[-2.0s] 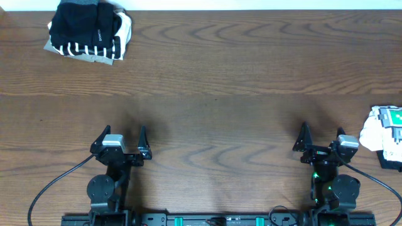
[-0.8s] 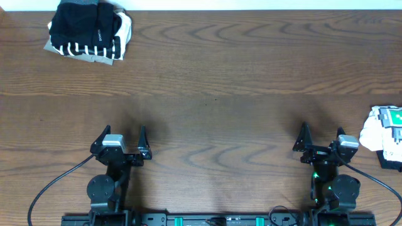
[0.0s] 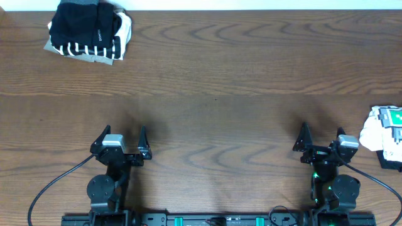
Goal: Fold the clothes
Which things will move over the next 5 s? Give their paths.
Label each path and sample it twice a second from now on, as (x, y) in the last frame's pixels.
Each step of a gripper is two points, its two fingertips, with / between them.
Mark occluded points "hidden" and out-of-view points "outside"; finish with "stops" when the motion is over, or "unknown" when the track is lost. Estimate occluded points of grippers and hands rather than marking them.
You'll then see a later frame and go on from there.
robot's right gripper: (305, 123)/(338, 128) (305, 123)/(338, 128) (305, 123)/(338, 128) (305, 123)/(338, 128) (292, 124)/(316, 125) (306, 118)/(338, 120) (351, 100)/(383, 123) (377, 112)/(401, 138) (391, 128)/outside (389, 132)/(400, 149) (398, 138)/(398, 138)

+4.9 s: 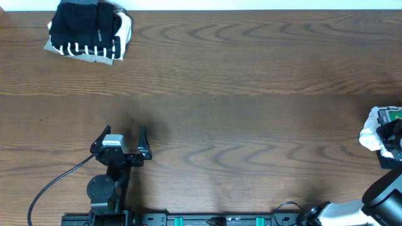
white printed T-shirt: (386, 132) (389, 105) (269, 64) (244, 87) (225, 106) stops
robot's left gripper: (112, 126)/(145, 127) (112, 126)/(145, 127) (112, 126)/(145, 127) (112, 126)/(145, 127) (112, 126)/(145, 127) (112, 126)/(145, 127) (112, 126)/(145, 127) (118, 126)/(149, 127) (148, 131)/(169, 138) (169, 142)/(185, 155) (171, 151)/(188, 159)
robot's right gripper: (394, 142)/(394, 142) outside (300, 56)/(300, 56) (240, 75)/(242, 75) (253, 82)/(269, 86) (251, 103)/(279, 110) (252, 108)/(280, 115) (252, 108)/(280, 115) (252, 107)/(280, 114) (251, 103)/(279, 110) (251, 101)/(279, 108)

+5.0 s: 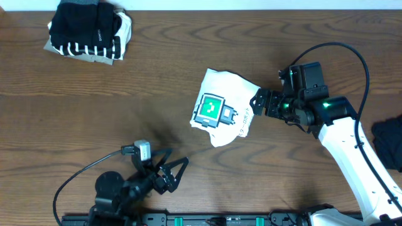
robot's left gripper: (171, 151)/(188, 159) (159, 155)/(183, 163) (157, 139)/(188, 146) (191, 135)/(220, 151) (199, 144)/(227, 152) (202, 142)/(229, 147) (204, 135)/(231, 141) (216, 141)/(243, 153) (215, 140)/(240, 151) (211, 138)/(236, 147) (216, 141)/(233, 147)
robot's right gripper: (251, 101)/(279, 108) (251, 98)/(278, 105) (251, 98)/(279, 104) (253, 97)/(281, 104) (260, 95)/(288, 102) (264, 95)/(292, 103) (264, 96)/(292, 104) (264, 96)/(292, 104) stops

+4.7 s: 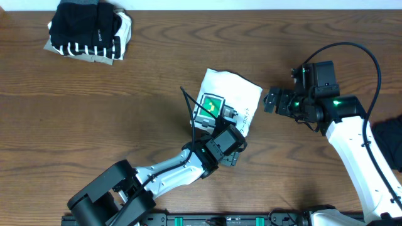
white printed T-shirt: (225, 106) (225, 106) (226, 106) (226, 105) (226, 105) (226, 105) (226, 106) (227, 107) (234, 123) (216, 130) (208, 121)
robot's left gripper: (214, 140)/(234, 147) (221, 143)/(228, 145) (221, 138)/(222, 139) (207, 128)/(228, 135) (214, 145)/(234, 150) (220, 144)/(234, 149) (225, 144)/(227, 145) (228, 136)/(228, 136) (224, 113)/(224, 113) (193, 96)/(194, 96) (192, 96)/(193, 96)
robot's right gripper: (264, 99)/(292, 107) (264, 100)/(292, 107) (264, 101)/(292, 108) (262, 103)/(290, 111) (262, 103)/(290, 111) (262, 103)/(290, 111) (262, 105)/(290, 113) (262, 105)/(290, 113) (261, 111)/(289, 119) (257, 110)/(284, 118) (236, 111)/(262, 116)

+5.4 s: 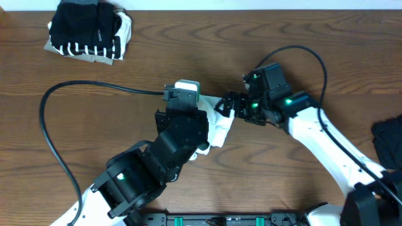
white printed T-shirt: (207, 123) (204, 131) (206, 126) (250, 108) (254, 123) (256, 116) (251, 119) stops
robot's left gripper: (195, 97)/(196, 97) (198, 99)/(199, 99) (196, 94)/(197, 94) (191, 91)/(192, 92) (181, 94)/(182, 94) (180, 93)/(181, 93) (176, 87)/(180, 87) (180, 112)/(202, 113) (190, 145)/(209, 138) (193, 149)/(210, 141) (195, 144)/(208, 140)
robot's right gripper: (216, 107)/(240, 114) (205, 115)/(221, 121) (233, 120)/(233, 120) (302, 108)/(302, 108) (333, 115)/(333, 115) (340, 110)/(342, 112) (338, 107)/(342, 111) (325, 103)/(342, 120) (318, 104)/(337, 122) (317, 105)/(337, 123) (316, 107)/(336, 125)

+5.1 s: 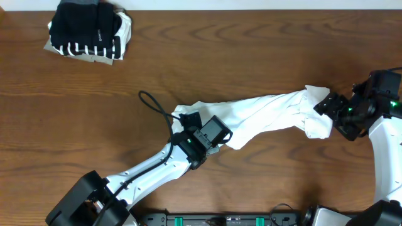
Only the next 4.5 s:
white printed T-shirt: (251, 119) (252, 119) (248, 117) (247, 117) (247, 117) (247, 117) (247, 117) (247, 117) (247, 119) (244, 125)
robot's left gripper: (199, 142)/(206, 140) (212, 120)/(213, 120) (174, 96)/(191, 91) (178, 123)/(201, 117) (192, 148)/(214, 144) (186, 149)/(208, 145) (189, 148)/(211, 144) (200, 148)/(208, 146) (205, 144)/(206, 144) (203, 128)/(204, 128)
robot's right gripper: (316, 107)/(335, 125) (315, 108)/(334, 126) (313, 108)/(332, 126) (312, 110)/(331, 127) (312, 110)/(331, 127) (311, 111)/(331, 127) (311, 111)/(330, 127) (311, 109)/(331, 125) (312, 106)/(334, 125) (306, 110)/(327, 128)

